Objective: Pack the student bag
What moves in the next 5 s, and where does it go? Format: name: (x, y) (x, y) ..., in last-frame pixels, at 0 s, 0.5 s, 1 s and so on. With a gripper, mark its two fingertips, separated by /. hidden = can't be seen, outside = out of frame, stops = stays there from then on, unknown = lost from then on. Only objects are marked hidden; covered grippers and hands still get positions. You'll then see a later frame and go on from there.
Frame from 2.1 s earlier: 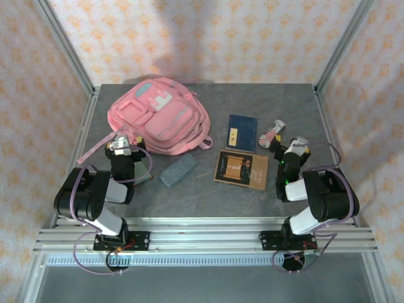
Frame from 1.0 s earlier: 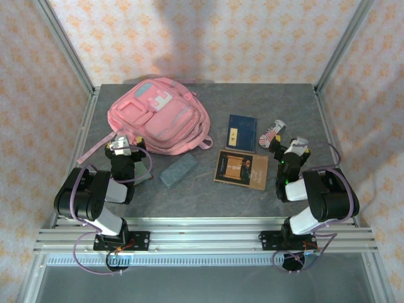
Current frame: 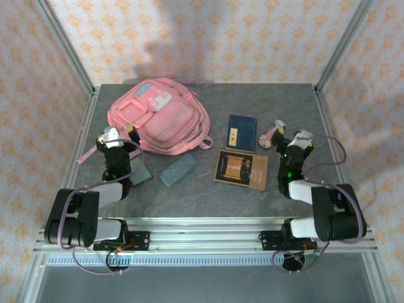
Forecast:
pink backpack: (159, 117) (159, 117) (159, 117) (159, 117) (158, 117) (176, 116) (197, 117) (195, 121) (194, 122) (194, 122) (198, 116)
robot's left gripper: (105, 134)/(128, 126) (127, 125)/(134, 120) (144, 153)/(153, 147) (144, 158)/(154, 151) (149, 160)/(158, 152) (158, 147)/(164, 141) (157, 130)/(164, 125) (136, 120)/(145, 112) (157, 152)/(166, 146) (169, 162)/(176, 158) (162, 145)/(163, 145)
robot's right gripper: (283, 130)/(304, 139) (282, 115)/(289, 123) (228, 124)/(236, 130) (205, 122)/(214, 129) (204, 124)/(204, 124) (216, 111)/(216, 111) (204, 133)/(204, 135) (172, 150)/(179, 154) (230, 124)/(238, 131) (231, 134)/(233, 137) (227, 129)/(227, 129)

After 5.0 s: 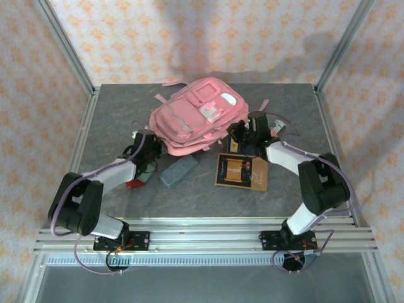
robot's left gripper: (162, 146)/(163, 145) (156, 122)/(162, 119) (172, 141)/(182, 140) (186, 145)/(197, 147) (188, 138)/(200, 141) (192, 132)/(199, 134) (192, 133)/(192, 133) (182, 139)/(182, 139) (184, 146)/(184, 146) (190, 151)/(190, 151) (193, 153)/(193, 153)
robot's right gripper: (228, 129)/(228, 130) (210, 130)/(210, 130) (209, 126)/(209, 127) (208, 125)/(208, 125) (208, 125)/(208, 125) (206, 124)/(206, 124) (206, 125)/(206, 125) (212, 129)/(212, 129) (215, 119)/(219, 124) (215, 130)/(222, 138) (198, 140)/(201, 144)

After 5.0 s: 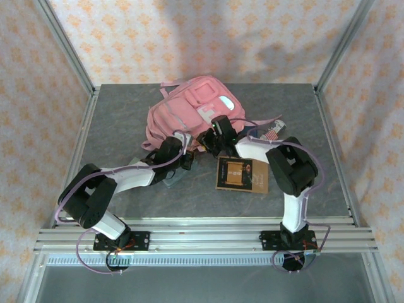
pink backpack: (194, 114) (198, 115) (195, 115) (185, 113) (185, 114) (184, 115) (182, 115) (179, 116) (172, 116) stops
robot's left gripper: (193, 153)/(193, 153) (178, 151)/(178, 151) (162, 146)/(162, 146) (172, 153)/(172, 153) (191, 148)/(191, 148) (195, 149)/(195, 149) (185, 150)/(185, 150) (158, 147)/(158, 147) (170, 154)/(170, 154) (185, 146)/(185, 146) (189, 147)/(189, 147)
robot's right gripper: (198, 140)/(201, 144) (206, 140)/(206, 140) (201, 131)/(201, 131) (201, 120)/(201, 121) (221, 118)/(227, 126) (202, 134)/(208, 141) (201, 137)/(201, 137) (207, 133)/(207, 133) (207, 121)/(207, 121) (222, 108)/(228, 115) (206, 134)/(213, 141)

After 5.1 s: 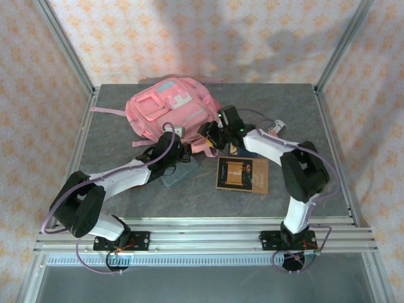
robot's left gripper: (190, 147)/(190, 147) (187, 148)/(187, 148) (158, 144)/(158, 144) (177, 149)/(177, 149) (181, 147)/(181, 147) (180, 150)/(180, 150) (160, 144)/(160, 144) (147, 135)/(161, 132) (156, 145)/(171, 141) (205, 188)/(214, 190) (217, 188)/(223, 190)
robot's right gripper: (199, 133)/(206, 140) (196, 138)/(196, 138) (206, 131)/(206, 131) (211, 109)/(215, 113) (211, 129)/(218, 135) (197, 136)/(198, 136) (203, 129)/(203, 129) (199, 119)/(205, 125) (228, 115)/(242, 123) (264, 165)/(272, 171) (257, 176)/(259, 178)

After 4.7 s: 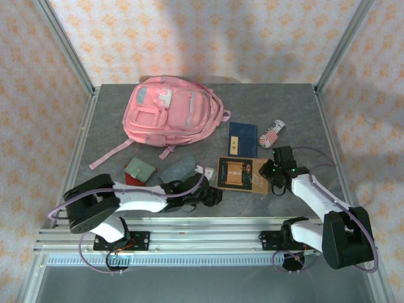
brown and black book: (242, 175) (238, 172) (230, 169) (226, 167) (227, 167) (227, 166) (227, 163) (228, 159) (230, 154) (225, 137) (223, 130)
dark blue book: (242, 140) (246, 137) (253, 133) (258, 131) stops
flag-patterned case: (272, 134) (273, 134) (279, 135) (282, 136) stops
robot's left gripper: (214, 191)/(222, 193) (215, 181)/(222, 182) (215, 162)/(224, 163) (206, 163)/(217, 164) (204, 169)/(218, 169) (209, 171)/(224, 170) (211, 171)/(220, 170) (215, 167)/(223, 166) (222, 167)/(224, 167) (210, 146)/(211, 147) (210, 146)/(210, 147)
robot's right gripper: (263, 171)/(267, 174) (254, 177)/(256, 179) (238, 182)/(241, 184) (221, 180)/(230, 185) (242, 160)/(253, 166) (242, 166)/(244, 167) (243, 165)/(243, 165) (242, 163)/(243, 164) (240, 165)/(246, 169) (244, 136)/(253, 143) (239, 136)/(242, 137)

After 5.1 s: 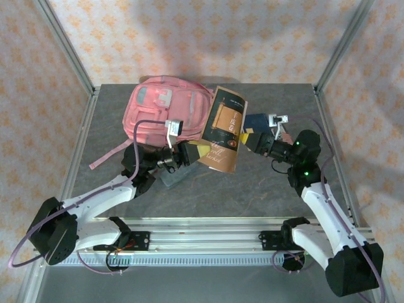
pink backpack: (172, 112) (172, 112) (172, 112) (172, 112) (172, 112) (174, 112) (178, 114) (181, 116) stops
brown and black book: (223, 129) (229, 130) (222, 127) (230, 130) (243, 134) (249, 136) (245, 136) (232, 125) hidden hidden hidden
robot's left gripper: (210, 146)/(210, 147) (210, 144)/(209, 144) (206, 143)/(208, 144) (189, 125)/(202, 126) (192, 111)/(207, 113) (198, 116)/(198, 116) (195, 107)/(195, 107) (189, 95)/(189, 95) (186, 91)/(186, 91) (188, 93)/(188, 93) (186, 97)/(186, 97)
robot's right gripper: (239, 137)/(242, 137) (242, 143)/(240, 138) (237, 131)/(237, 131) (252, 134)/(252, 134) (258, 137)/(258, 137) (258, 140)/(258, 140) (255, 141)/(255, 141) (244, 124)/(244, 124) (212, 115)/(212, 115) (179, 111)/(180, 111) (171, 111)/(175, 117)

